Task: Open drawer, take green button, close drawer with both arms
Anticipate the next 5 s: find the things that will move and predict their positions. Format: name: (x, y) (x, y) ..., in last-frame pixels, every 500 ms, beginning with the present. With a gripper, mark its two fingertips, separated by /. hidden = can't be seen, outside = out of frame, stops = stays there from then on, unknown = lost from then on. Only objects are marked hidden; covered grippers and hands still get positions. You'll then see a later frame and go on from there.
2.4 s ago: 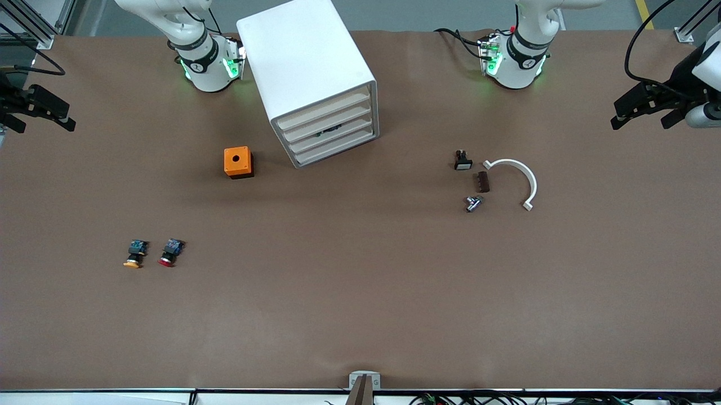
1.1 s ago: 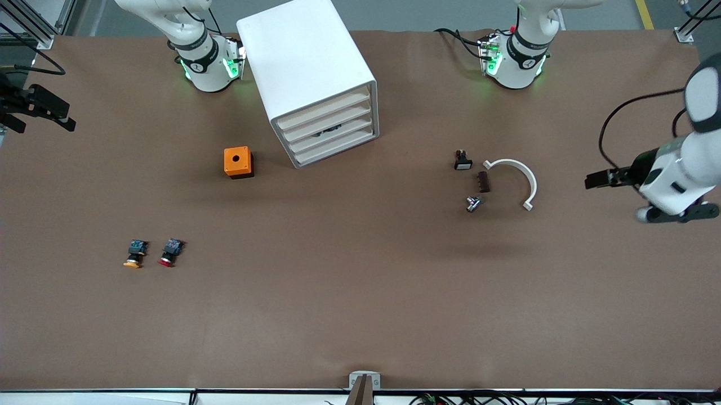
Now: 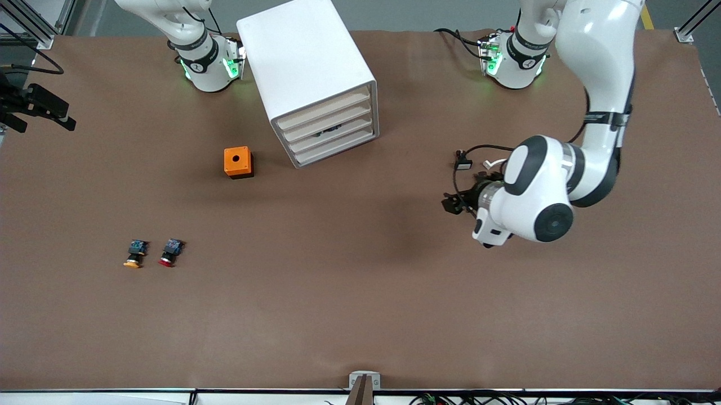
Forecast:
white drawer: (319, 108) (319, 108) (319, 108) (319, 108) (319, 108) (319, 108) (324, 120) (330, 135) (335, 147) stops
green push button: (329, 129) (329, 129) (329, 129) (329, 129) (329, 129) (329, 129) (333, 141) (338, 156) (343, 168) stops
robot's left gripper: (448, 196)/(477, 180) (400, 185)/(418, 159) (376, 169)/(381, 143) (363, 149)/(362, 132) (358, 131)/(357, 118) (356, 120)/(355, 116) (356, 123)/(356, 121) (366, 148)/(366, 146) (369, 167)/(368, 164) (373, 177)/(371, 171) (376, 203)/(381, 179)
robot's right gripper: (27, 129)/(73, 127) (28, 129)/(73, 127) (28, 129)/(74, 127) (29, 129)/(74, 127) (24, 128)/(70, 127) (21, 128)/(68, 127) (23, 128)/(70, 127) (20, 127)/(67, 126) (50, 153)/(93, 151) (77, 175)/(115, 176) (168, 176)/(204, 186)

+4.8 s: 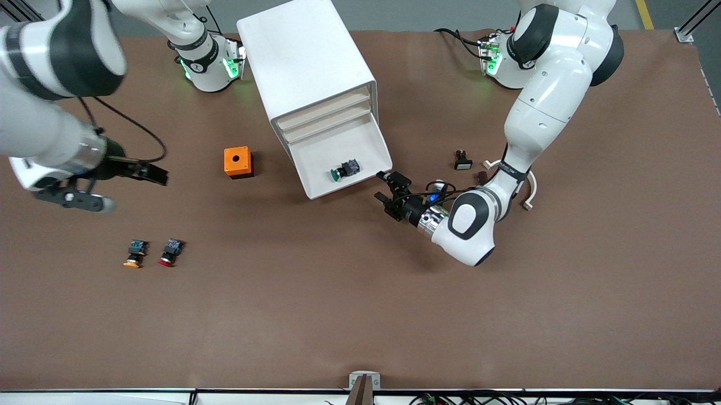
green push button: (345, 170) (345, 170) (345, 170) (345, 170) (345, 170) (345, 170) (345, 170) (337, 175) (302, 198) (227, 235) (216, 240)
robot's left gripper: (376, 193)/(377, 174) (391, 216)/(401, 189) (413, 236)/(430, 210) (404, 260)/(422, 233) (408, 262)/(431, 242) (404, 258)/(430, 240) (393, 251)/(422, 236) (391, 245)/(418, 229) (384, 241)/(411, 224) (359, 215)/(386, 201) (340, 191)/(367, 181)
robot's right gripper: (127, 173)/(165, 181) (235, 165)/(266, 181) (304, 157)/(328, 178) (326, 160)/(346, 182) (335, 156)/(353, 178) (339, 159)/(355, 179) (347, 162)/(355, 172) (342, 165)/(350, 175) (289, 192)/(301, 199) (224, 230)/(238, 232) (202, 237)/(216, 238)

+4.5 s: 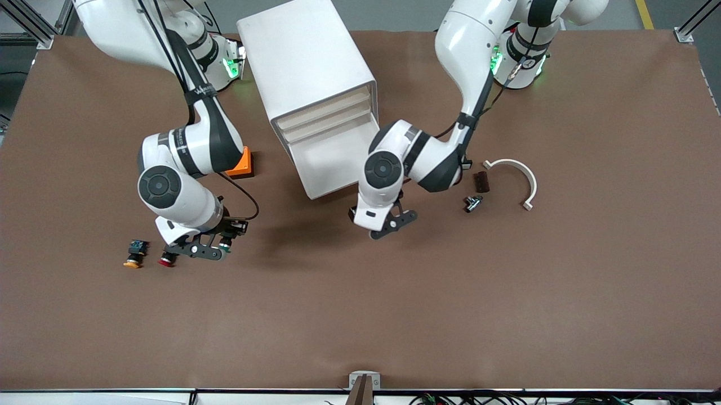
white drawer: (337, 150) (334, 142) (330, 135) (327, 127) (323, 118) (319, 110) stops
green push button: (228, 235) (217, 240) (205, 244) (202, 247) (205, 247) stops
robot's left gripper: (361, 217)/(388, 203) (340, 192)/(368, 181) (333, 182)/(361, 173) (324, 166)/(351, 157) (317, 156)/(342, 145) (313, 153)/(338, 140) (312, 159)/(337, 146) (332, 176)/(365, 166) (433, 166)/(471, 162) (538, 163)/(578, 161) (584, 165)/(624, 162)
robot's right gripper: (225, 228)/(239, 231) (204, 237)/(217, 238) (189, 239)/(202, 239) (199, 242)/(211, 242) (205, 242)/(217, 242) (196, 244)/(220, 244) (160, 241)/(192, 241) (124, 210)/(160, 209) (69, 190)/(109, 189) stops

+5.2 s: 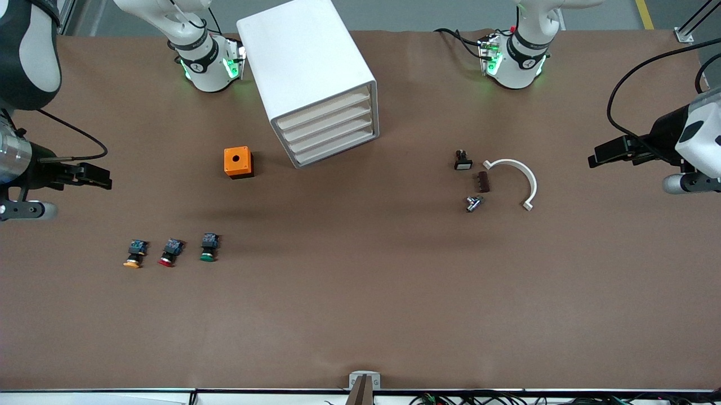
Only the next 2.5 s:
robot's left gripper: (590, 163)/(630, 161) (590, 163)/(631, 162) (603, 163)/(648, 160) (616, 175)/(661, 171) stops
robot's right gripper: (64, 186)/(109, 185) (48, 180)/(94, 180) (21, 164)/(69, 165) (17, 138)/(66, 139) (33, 136)/(82, 137) (33, 134)/(79, 135)

